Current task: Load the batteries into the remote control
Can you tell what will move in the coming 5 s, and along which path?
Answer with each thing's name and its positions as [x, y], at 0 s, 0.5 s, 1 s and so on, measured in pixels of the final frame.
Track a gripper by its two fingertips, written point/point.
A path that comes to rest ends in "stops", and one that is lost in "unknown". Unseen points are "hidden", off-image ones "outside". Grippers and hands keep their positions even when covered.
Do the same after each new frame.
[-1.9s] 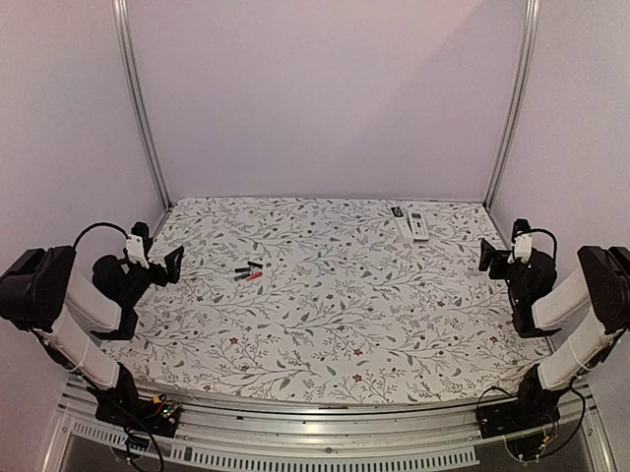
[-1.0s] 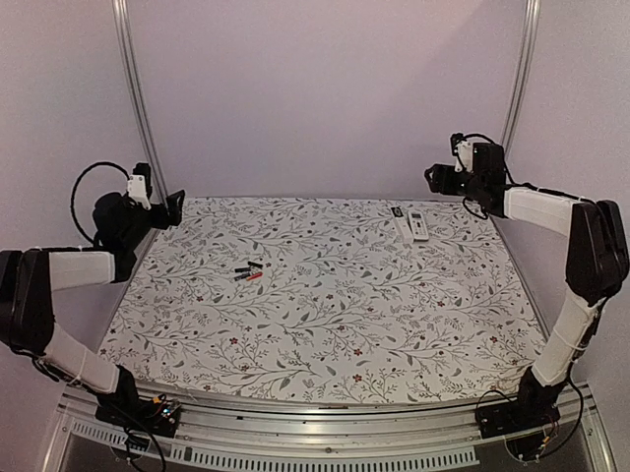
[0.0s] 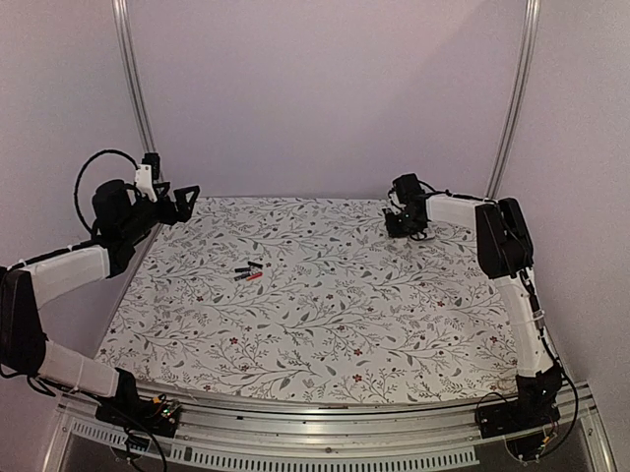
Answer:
white remote control: [402, 225] [372, 173] [340, 164] [318, 175] [315, 174] [310, 170] [307, 171] [306, 175] [305, 180] [304, 183] [299, 174]
thin white battery cover: [402, 223] [374, 170] [342, 161] [321, 172] [318, 171] [313, 167] [310, 168] [308, 173] [307, 178] [306, 181] [301, 172]
robot's left gripper: [170, 186]/[199, 190] [204, 178]/[226, 191] [286, 145]/[291, 171] [305, 155]/[307, 161] [298, 153]/[303, 154] [292, 156]/[298, 155] [289, 152]/[295, 151] [260, 136]/[279, 156] [288, 154]/[298, 173] [300, 160]/[303, 166] [290, 152]/[295, 155]
robot's right gripper: [391, 231]/[399, 229] [372, 193]/[377, 190] [328, 187]/[327, 177] [325, 189]/[324, 179] [318, 189]/[334, 154] [303, 177]/[326, 150] [308, 177]/[314, 168] [308, 182]/[311, 173] [305, 202]/[304, 192] [304, 206]/[304, 183] [291, 193]/[309, 164]

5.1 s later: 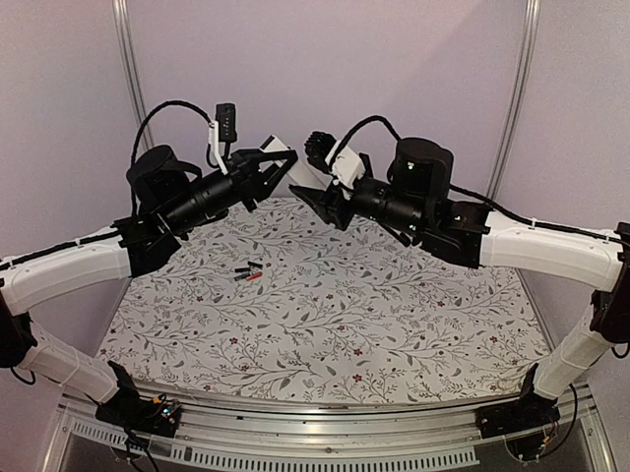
white remote control: [298, 173] [296, 173] [294, 177] [293, 190] [287, 180] [285, 179] [285, 175] [285, 169] [275, 151] [266, 136] [267, 131]
thin white battery cover: [300, 171] [298, 171] [296, 175] [295, 188] [289, 177] [288, 176] [288, 171] [288, 165] [278, 147] [269, 131] [269, 125]
robot's left gripper: [289, 152]/[294, 155] [284, 151]/[298, 159] [274, 160]/[285, 192] [288, 177]/[292, 191] [276, 162]/[280, 175] [274, 160]/[282, 198] [287, 167]/[290, 192] [290, 166]/[292, 176] [276, 147]/[276, 149] [273, 136]/[271, 137] [269, 130]/[267, 130]
robot's right gripper: [292, 187]/[309, 162] [293, 181]/[304, 167] [295, 199]/[296, 183] [295, 217]/[294, 195] [295, 213]/[296, 192] [295, 216]/[294, 202] [295, 213]/[293, 199] [295, 221]/[293, 181] [318, 188]/[327, 128] [304, 183]/[308, 143] [303, 165]/[306, 144]

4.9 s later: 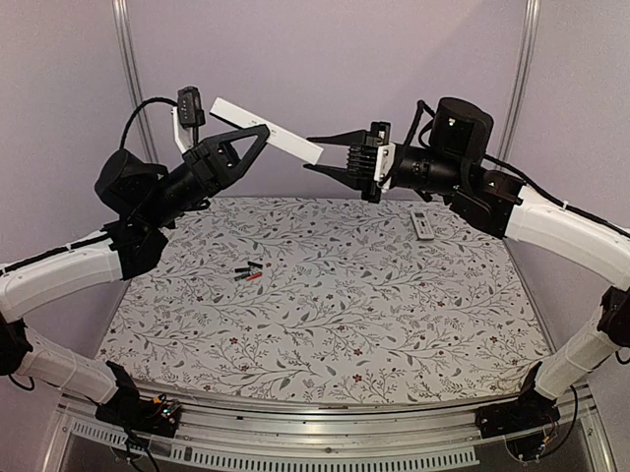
white remote control: [267, 131] [266, 133] [266, 135] [264, 133] [260, 134] [255, 134] [253, 134] [253, 135] [253, 137] [252, 139] [250, 149]
robot's left gripper: [270, 131]/[267, 131] [268, 130]/[266, 130] [269, 132]/[266, 133] [266, 131]/[264, 132] [264, 135]/[262, 135] [258, 135]/[256, 135] [254, 132]/[252, 132] [255, 135]/[253, 136] [255, 136]/[253, 136] [254, 138]/[253, 138] [252, 147]/[251, 148]
robot's right gripper: [303, 166]/[306, 145] [302, 173]/[306, 140] [291, 192]/[296, 134] [287, 155]/[290, 137] [287, 173]/[293, 138] [293, 192]/[307, 127] [317, 166]/[326, 129] [308, 151]/[314, 126] [308, 151]/[310, 139] [308, 147]/[308, 145] [312, 133]/[312, 133]

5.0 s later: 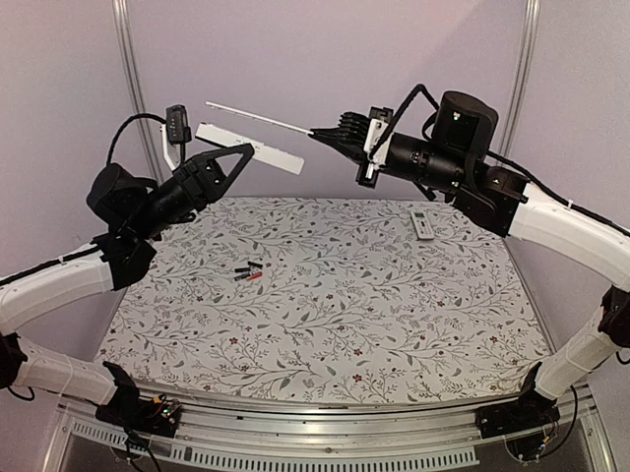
white remote control: [250, 148] [243, 152] [237, 155] [244, 168] [253, 179] [271, 201] [280, 216] [284, 220] [311, 276] [317, 332] [318, 339]
thin white battery cover: [261, 119] [326, 194] [390, 269] [395, 285] [393, 290] stops
robot's left gripper: [252, 147]/[251, 148] [241, 155]/[242, 157] [236, 153]/[238, 156] [240, 162]/[242, 164] [251, 172]/[254, 177] [281, 205]/[282, 217] [290, 219]/[291, 232] [289, 212]/[290, 244] [243, 190]/[264, 208] [212, 234]/[237, 225] [194, 246]/[221, 236]
robot's right gripper: [312, 133]/[312, 133] [368, 137]/[368, 137] [410, 272]/[410, 272] [418, 289]/[423, 293] [408, 241]/[429, 250] [332, 223]/[333, 180] [291, 252]/[291, 226] [294, 247]/[296, 232] [324, 290]/[328, 279] [330, 346]/[331, 335] [329, 353]/[330, 335]

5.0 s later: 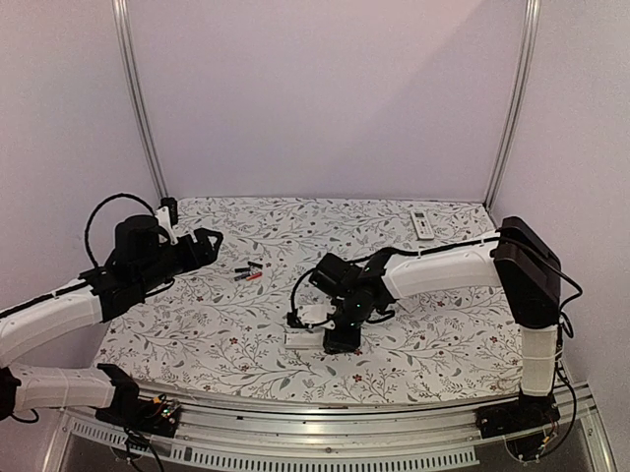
robot's left gripper: [194, 246]/[221, 236] [191, 243]/[218, 238] [215, 232]/[237, 242] [227, 248]/[235, 257] [241, 254]/[246, 263] [247, 250]/[251, 259] [250, 249]/[254, 257] [255, 259]/[259, 266] [256, 267]/[260, 275] [253, 262]/[258, 274] [253, 263]/[257, 272]
robot's right gripper: [329, 354]/[330, 334] [311, 337]/[320, 297] [333, 275]/[353, 242] [334, 276]/[353, 243] [333, 277]/[351, 245] [334, 277]/[352, 245] [336, 280]/[354, 249] [336, 281]/[354, 249] [336, 281]/[354, 250] [336, 282]/[354, 251] [339, 287]/[357, 257]

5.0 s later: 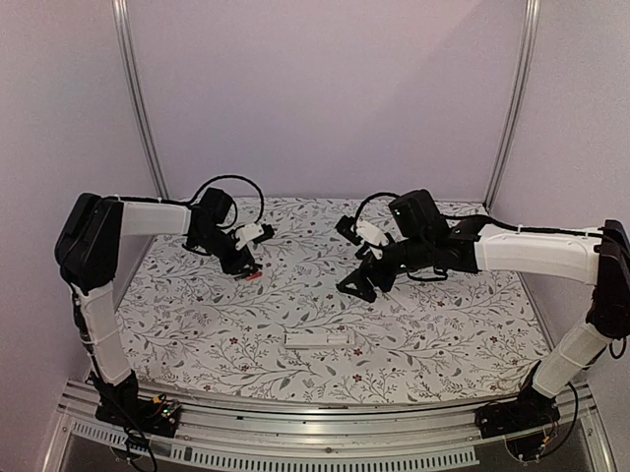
red battery: [254, 276] [254, 276] hidden hidden hidden hidden hidden hidden [310, 232] [328, 222] [333, 223]
robot's left gripper: [253, 263]/[257, 272] [256, 262]/[259, 269] [258, 265]/[261, 272] [260, 272]/[263, 278] [260, 272]/[262, 277] [259, 273]/[261, 279] [260, 277]/[261, 279] [270, 273]/[271, 274] [309, 227]/[310, 229] [330, 212]/[331, 214] [335, 215]/[336, 217]
robot's right gripper: [339, 288]/[357, 257] [340, 287]/[358, 257] [341, 289]/[359, 259] [342, 289]/[360, 259] [342, 289]/[360, 259] [342, 289]/[360, 259] [342, 289]/[360, 259] [342, 288]/[360, 258] [341, 251]/[359, 224] [328, 238]/[334, 213] [330, 235]/[332, 221]

